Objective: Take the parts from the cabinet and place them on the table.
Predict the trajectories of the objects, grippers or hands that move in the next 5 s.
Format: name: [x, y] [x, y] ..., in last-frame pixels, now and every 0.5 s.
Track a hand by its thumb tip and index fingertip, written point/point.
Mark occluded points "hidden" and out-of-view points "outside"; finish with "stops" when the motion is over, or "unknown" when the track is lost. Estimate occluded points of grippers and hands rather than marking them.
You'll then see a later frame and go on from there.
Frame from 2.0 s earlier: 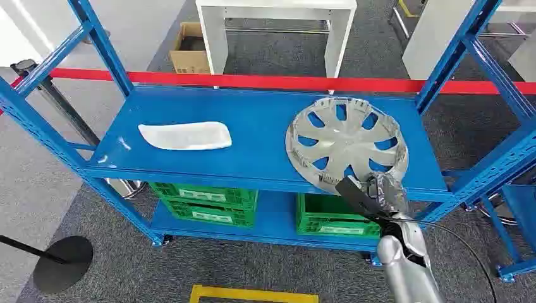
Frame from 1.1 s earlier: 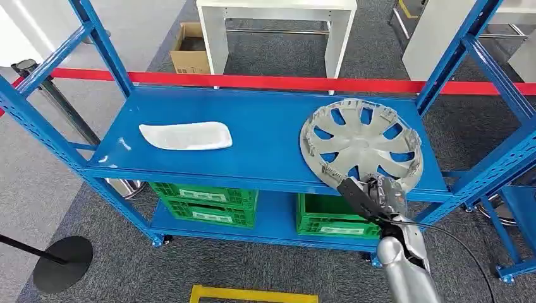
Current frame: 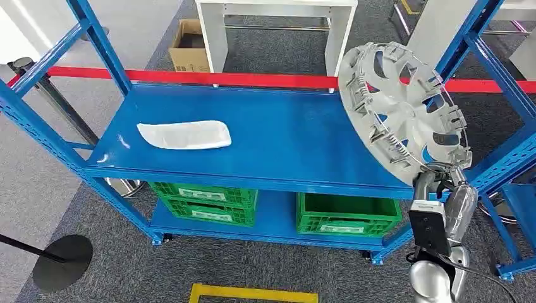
grey plastic hubcap: [405, 116] [410, 114] [410, 117] [394, 121] [360, 114] [359, 115] [352, 118] [355, 121] [354, 128] [353, 135] [354, 144]
right robot hand: [424, 173]/[428, 164] [428, 178]/[431, 170] [431, 183]/[435, 174] [420, 191]/[424, 180] [402, 184]/[405, 173] [396, 177]/[400, 166] [391, 179]/[394, 168] [390, 180]/[394, 170] [388, 186]/[391, 177] [385, 193]/[389, 183] [383, 199]/[387, 190]

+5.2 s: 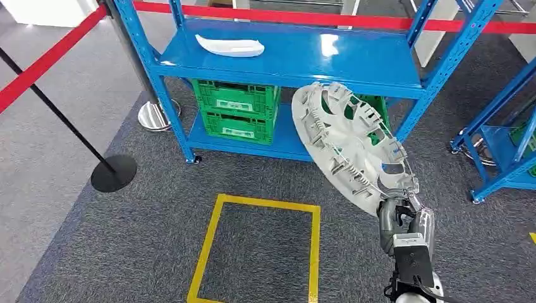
grey plastic hubcap: [354, 148] [352, 155] [351, 159] [348, 159] [344, 160] [341, 166] [342, 174] [348, 174] [343, 168] [339, 161] [337, 156]
right robot hand: [383, 202]/[387, 193] [379, 207]/[383, 197] [377, 209]/[381, 199] [374, 209]/[378, 200] [371, 210]/[374, 200] [368, 214]/[371, 204] [372, 223]/[375, 213] [377, 222]/[379, 213] [373, 215]/[374, 206] [369, 206]/[369, 198] [366, 202]/[367, 194]

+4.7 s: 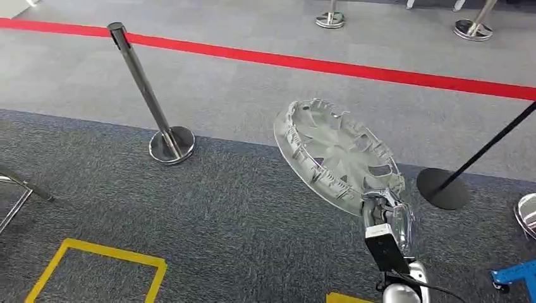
grey plastic hubcap: [338, 157] [336, 156] [336, 159] [336, 160] [334, 160] [333, 158] [334, 158] [333, 146] [332, 115] [338, 71] [307, 82]
right robot hand: [367, 202]/[368, 193] [365, 203]/[367, 194] [363, 203]/[364, 195] [362, 203]/[363, 196] [360, 202]/[361, 195] [360, 201]/[361, 194] [361, 202]/[362, 195] [362, 196]/[364, 187] [367, 176]/[370, 165] [381, 144]/[385, 131] [352, 138]/[354, 126]
human hand on the left: outside outside outside outside outside outside outside outside outside [101, 56]/[95, 54] [87, 61]/[81, 60]

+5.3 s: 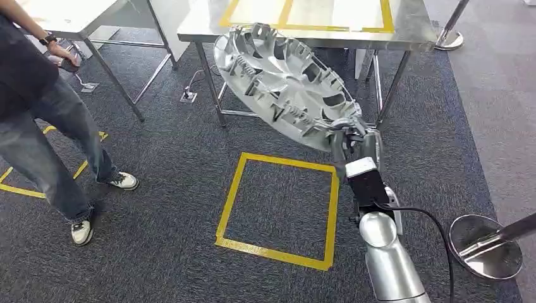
grey plastic hubcap: [289, 88] [263, 91] [269, 90] [278, 96] [286, 103] [286, 108] stops
right robot hand: [334, 134]/[336, 123] [307, 132]/[309, 122] [312, 129]/[314, 120] [318, 135]/[321, 125] [324, 141]/[326, 132] [325, 145]/[327, 136] stops
human hand on the left: [78, 64]/[72, 64] [47, 85]/[40, 86] [50, 93]/[43, 92] [76, 99]/[69, 99] [88, 107]/[81, 106] [84, 120]/[77, 118] [84, 120]/[76, 118] [56, 136]/[49, 135] outside outside outside

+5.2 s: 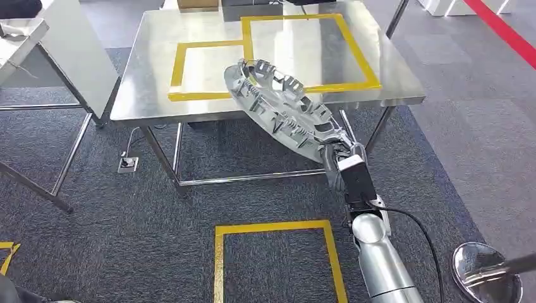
grey plastic hubcap: [285, 110] [286, 113] [290, 120] [290, 121] [285, 120] [288, 119] [286, 123] [286, 126] [284, 128] [283, 129] [284, 123]
right robot hand: [324, 148]/[327, 139] [325, 150]/[328, 140] [329, 156]/[332, 147] [328, 157]/[330, 148] [324, 156]/[327, 147] [327, 156]/[329, 147] [325, 159]/[327, 150] [324, 165]/[327, 157] stops

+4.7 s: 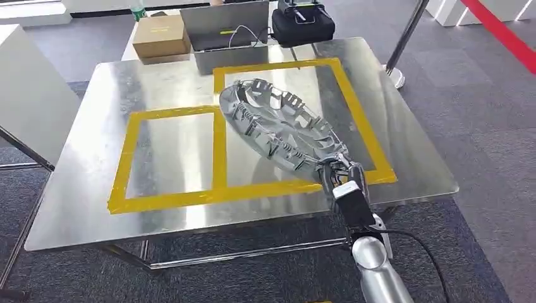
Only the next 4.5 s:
grey plastic hubcap: [283, 130] [285, 119] [301, 81] [289, 82] [292, 95] [300, 98] [305, 109] [309, 119] [308, 122] [306, 126]
right robot hand: [322, 168]/[324, 159] [322, 162]/[325, 153] [332, 132]/[335, 122] [303, 123]/[310, 110] [305, 129]/[308, 118] [309, 127]/[313, 116] [312, 132]/[315, 122] [316, 139]/[321, 126] [315, 138]/[320, 114] [314, 137]/[319, 103]

